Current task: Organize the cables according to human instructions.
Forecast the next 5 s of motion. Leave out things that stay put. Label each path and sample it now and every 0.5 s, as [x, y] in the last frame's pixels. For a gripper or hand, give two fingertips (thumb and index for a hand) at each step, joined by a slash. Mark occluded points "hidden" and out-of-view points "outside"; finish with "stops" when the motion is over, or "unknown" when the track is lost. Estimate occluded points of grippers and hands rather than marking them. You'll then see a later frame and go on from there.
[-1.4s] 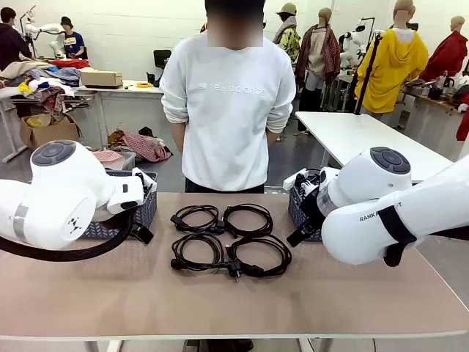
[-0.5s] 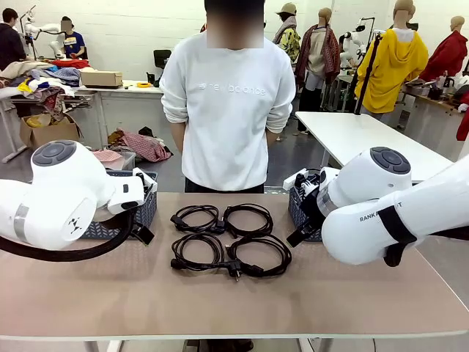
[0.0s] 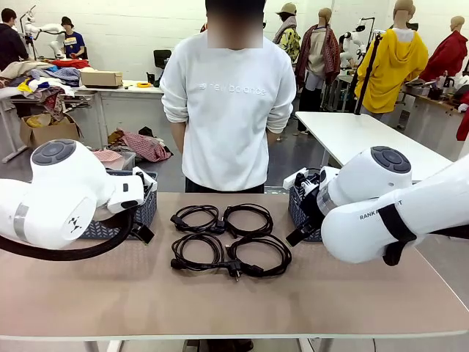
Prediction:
hand on the left: outside outside outside outside outside [183, 189]/[180, 193] [168, 186]/[162, 192] [131, 176]/[122, 187] [117, 174]/[109, 189] stops
robot's left gripper: [147, 243]/[124, 227] [139, 226]/[119, 209] [107, 206]/[94, 190] [94, 195]/[83, 180] [94, 192]/[83, 178] [94, 193]/[83, 179] [94, 193]/[83, 179] [94, 193]/[83, 179] [94, 193]/[83, 179] [94, 193]/[83, 179] [106, 197]/[96, 182]
robot's right gripper: [310, 227]/[289, 243] [315, 209]/[298, 224] [331, 198]/[317, 212] [336, 194]/[324, 207] stops

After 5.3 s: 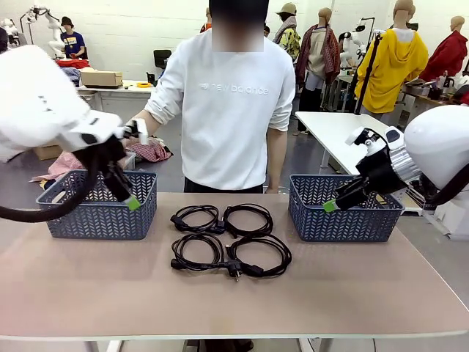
hand on the left: [117, 174]/[109, 190] [118, 174]/[109, 190] [118, 175]/[110, 191] [118, 175]/[110, 191] [118, 175]/[110, 191] [118, 175]/[110, 191] [119, 176]/[112, 192] [121, 176]/[114, 192] [122, 176]/[116, 191] [124, 175]/[118, 191] [126, 175]/[120, 189]
robot's left gripper: [137, 208]/[133, 188] [175, 224]/[176, 203] [191, 240]/[191, 220] [192, 241]/[192, 220] [196, 246]/[196, 225] [205, 265]/[205, 242] [205, 280]/[205, 256] [206, 283]/[206, 259] [207, 280]/[207, 265] [208, 274]/[208, 272] [208, 274]/[208, 270]

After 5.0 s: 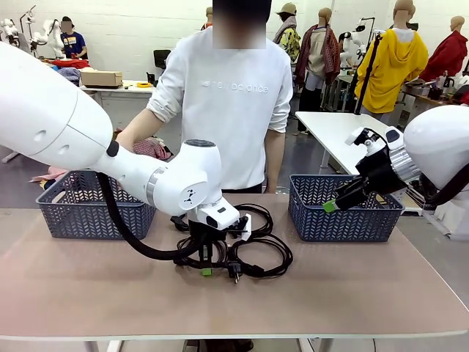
coiled black power cable: [207, 255] [186, 225] [166, 195] [137, 174] [129, 173] [128, 175] [116, 177] [101, 178] [98, 182] [99, 195] [100, 214]
hand on the left: [126, 175]/[120, 189] [149, 179]/[144, 190] [172, 183]/[168, 190] [182, 188]/[179, 192] stops
robot's left gripper: [208, 274]/[208, 270] [205, 243]/[205, 239] [176, 203]/[177, 199] [135, 183]/[136, 180] [128, 185]/[129, 181] [130, 185]/[130, 182] [111, 187]/[111, 184] [100, 188]/[100, 185] [99, 191]/[99, 187] [101, 193]/[100, 182] [102, 194]/[99, 175]

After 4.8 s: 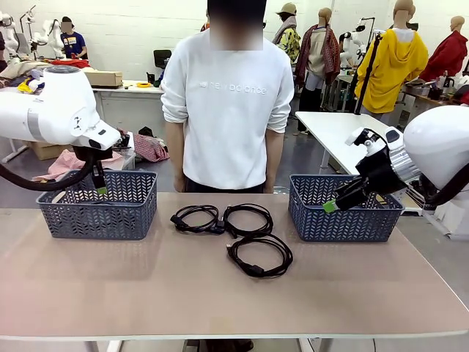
hand on the left: [184, 189]/[181, 194] [184, 189]/[181, 193] [184, 188]/[181, 193] [184, 187]/[181, 192] [183, 186]/[180, 191] [183, 186]/[180, 190] [183, 189]/[180, 193] [180, 165]/[176, 172] [145, 160]/[137, 172] [127, 163]/[117, 178] [126, 165]/[116, 181]
robot's left gripper: [101, 193]/[99, 177] [103, 194]/[100, 176] [104, 194]/[101, 176] [108, 193]/[105, 176] [138, 195]/[134, 177] [154, 211]/[151, 192] [153, 224]/[150, 204] stops

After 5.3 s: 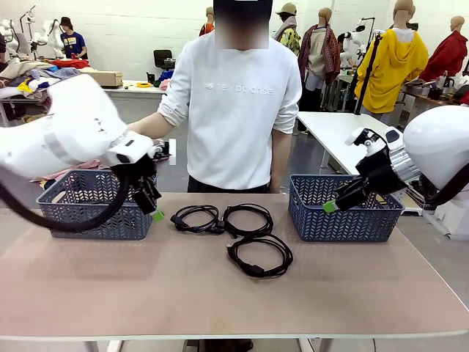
hand on the left: [125, 165]/[116, 181] [125, 165]/[116, 182] [124, 165]/[116, 182] [126, 165]/[118, 181] [126, 165]/[118, 181] [128, 166]/[121, 182] [129, 167]/[123, 183] [131, 168]/[124, 184] [132, 168]/[125, 184] [134, 170]/[127, 185] [136, 171]/[128, 187]
robot's left gripper: [160, 218]/[159, 198] [179, 208]/[181, 190] [192, 214]/[194, 198] [194, 216]/[195, 199] [194, 217]/[196, 200] [193, 228]/[196, 211] [194, 233]/[198, 217] [194, 236]/[197, 219] [194, 238]/[197, 223] [194, 236]/[196, 226] [194, 233]/[195, 229]

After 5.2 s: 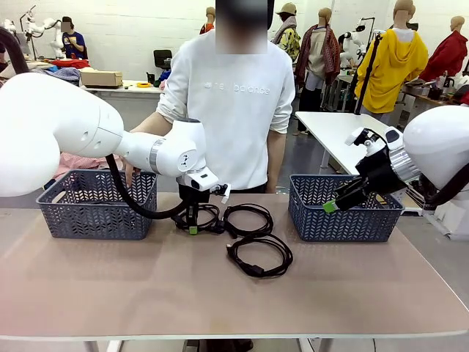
coiled black power cable: [198, 219] [195, 208] [186, 184] [149, 179] [113, 174] [111, 177] [109, 184] [108, 206] stops
hand on the left: [137, 172]/[129, 187] [140, 164]/[131, 176] [157, 141]/[149, 148] [171, 165]/[165, 171] [184, 190]/[180, 194] stops
robot's left gripper: [194, 232]/[194, 231] [193, 223]/[193, 220] [189, 193]/[189, 190] [150, 178]/[150, 174] [110, 187]/[110, 183] [106, 188]/[106, 185] [106, 192]/[106, 189] [108, 192]/[108, 181] [107, 191]/[107, 174] [111, 192]/[109, 175] [111, 192]/[110, 175]

